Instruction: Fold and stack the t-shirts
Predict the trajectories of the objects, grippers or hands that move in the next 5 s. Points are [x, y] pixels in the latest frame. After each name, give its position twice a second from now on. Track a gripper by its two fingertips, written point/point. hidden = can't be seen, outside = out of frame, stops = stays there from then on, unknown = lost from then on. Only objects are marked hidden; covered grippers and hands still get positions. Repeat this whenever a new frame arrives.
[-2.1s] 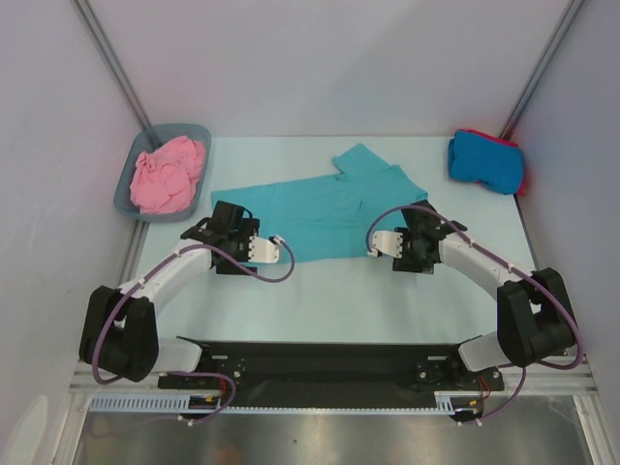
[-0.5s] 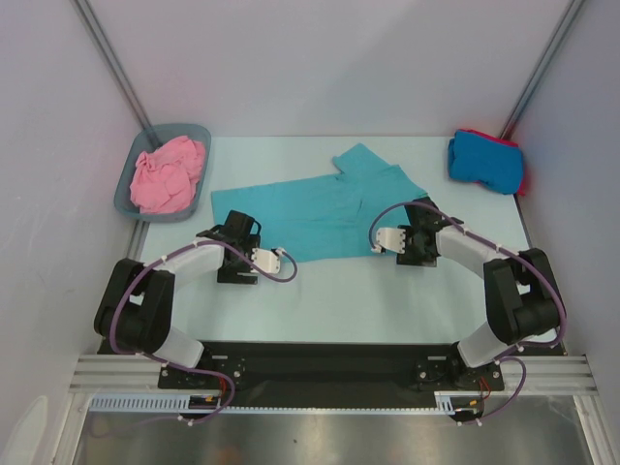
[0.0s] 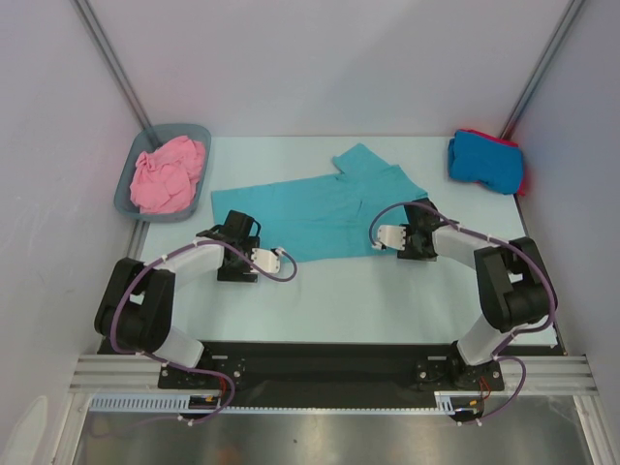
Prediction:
turquoise t-shirt: [326, 213] [326, 213] [335, 226] [339, 232] stops
robot's left gripper: [230, 250]/[229, 273] [223, 262]/[223, 262] [220, 266]/[220, 266] [215, 260]/[205, 289] [210, 178]/[228, 202] [221, 194]/[244, 207] [222, 184]/[246, 195] [222, 185]/[244, 192] [215, 196]/[237, 202] [216, 197]/[232, 202] [222, 195]/[236, 199]
robot's right gripper: [427, 253]/[428, 239] [433, 245]/[433, 245] [444, 270]/[444, 270] [447, 278]/[444, 259] [420, 183]/[442, 162] [397, 178]/[419, 168] [397, 182]/[419, 169] [401, 178]/[422, 162] [396, 179]/[416, 163] [392, 179]/[410, 163] [390, 179]/[405, 164]

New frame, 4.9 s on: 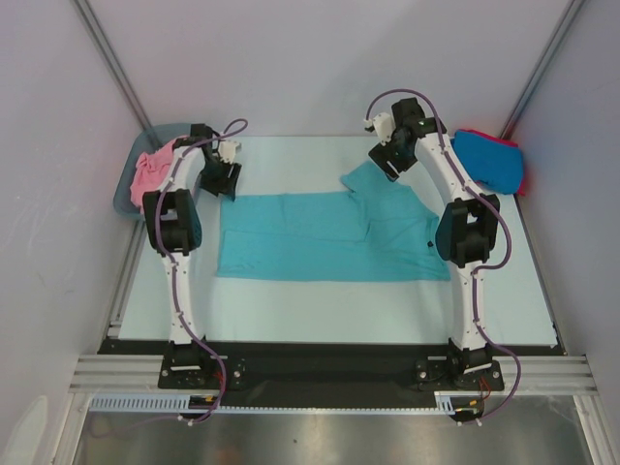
robot's left gripper: [220, 195]/[235, 200] [232, 197]/[232, 197] [226, 207]/[226, 207] [219, 200]/[219, 200] [226, 203]/[226, 203] [228, 201]/[228, 201] [229, 201]/[229, 201] [229, 201]/[229, 201] [231, 210]/[231, 210] stops
robot's right gripper: [390, 179]/[406, 164] [394, 176]/[408, 164] [387, 176]/[402, 169] [376, 175]/[392, 169] [370, 165]/[385, 158] [364, 168]/[378, 161] [365, 170]/[378, 164] [371, 167]/[371, 167] [392, 163]/[392, 163] [415, 164]/[415, 164] [419, 192]/[419, 192]

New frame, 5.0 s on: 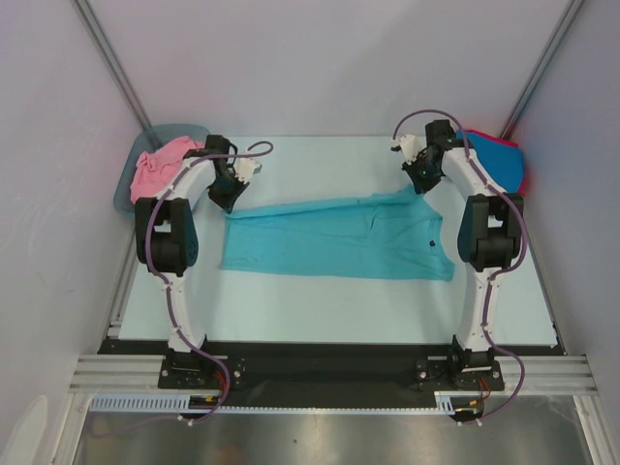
robot's left gripper: [229, 212]/[229, 212] [222, 200]/[222, 200] [222, 197]/[222, 197] [223, 186]/[223, 186] [222, 184]/[222, 184] [223, 195]/[223, 195] [228, 210]/[228, 210] [230, 224]/[230, 224] [231, 230]/[235, 234] [225, 237]/[231, 244] [228, 207]/[240, 218]
robot's right gripper: [418, 191]/[418, 191] [426, 193]/[426, 193] [432, 192]/[432, 192] [439, 196]/[439, 196] [446, 189]/[446, 189] [446, 204]/[446, 204] [445, 223]/[445, 223] [443, 234]/[443, 234] [444, 240]/[446, 236] [443, 250]/[453, 230] [436, 224]/[447, 210]

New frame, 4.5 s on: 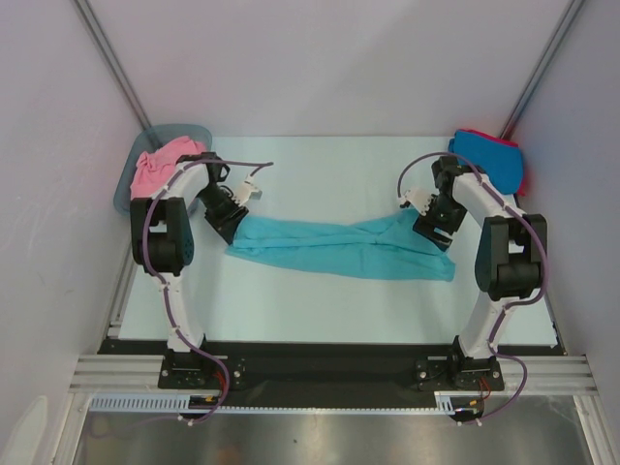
turquoise t-shirt: [344, 248] [344, 248] [344, 247] [344, 246] [344, 238] [344, 229] [343, 225] stops
robot's left gripper: [225, 236]/[231, 243] [230, 205]/[242, 217] [240, 203]/[252, 218] [242, 205]/[253, 222] [237, 201]/[248, 220] [228, 192]/[240, 213] [226, 185]/[239, 207] [220, 180]/[235, 204] [219, 180]/[236, 204] [219, 188]/[237, 211] [217, 187]/[235, 212]
robot's right gripper: [443, 249]/[453, 229] [436, 223]/[447, 209] [425, 223]/[437, 208] [422, 220]/[435, 205] [427, 215]/[442, 201] [429, 197]/[444, 182] [423, 188]/[437, 172] [419, 189]/[435, 172] [401, 210]/[416, 197] [388, 198]/[402, 188] [401, 198]/[406, 196]

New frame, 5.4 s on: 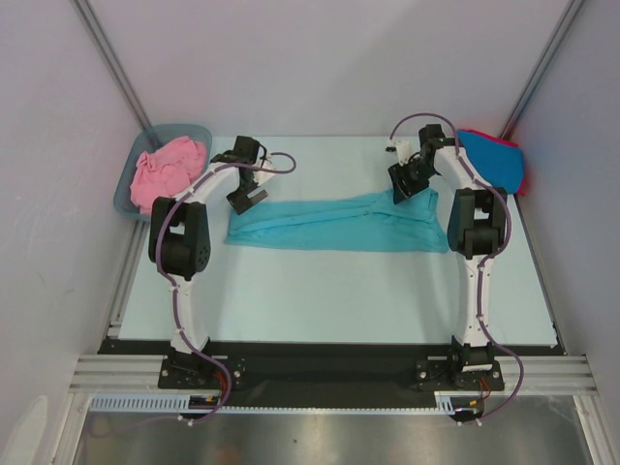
robot's left gripper: [217, 185]/[235, 209] [217, 184]/[235, 209] [217, 185]/[235, 209] [216, 182]/[233, 207] [217, 180]/[234, 205] [219, 180]/[235, 205] [229, 185]/[241, 211] [235, 189]/[245, 216] [234, 188]/[242, 215] [227, 186]/[236, 213] [221, 185]/[231, 212]
robot's right gripper: [395, 202]/[405, 197] [399, 201]/[399, 201] [394, 195]/[394, 195] [401, 240]/[401, 240] [398, 244]/[406, 233] [398, 213]/[411, 203] [402, 198]/[416, 188] [404, 195]/[419, 185] [415, 186]/[430, 177] [419, 190]/[435, 181] [429, 192]/[446, 182]

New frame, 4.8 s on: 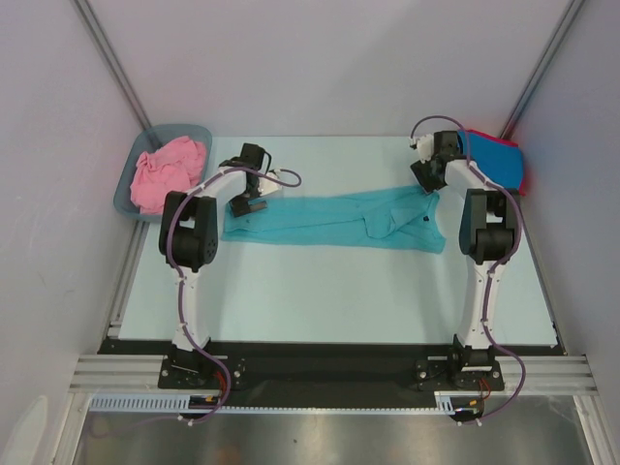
robot's right gripper: [429, 190]/[445, 182] [425, 181]/[442, 170] [400, 197]/[415, 188] [387, 206]/[400, 198] [383, 214]/[392, 208] [388, 213]/[389, 212] [397, 212]/[397, 212] [413, 250]/[414, 250] [416, 249]/[428, 240] [416, 203]/[417, 203] [412, 202]/[412, 202]

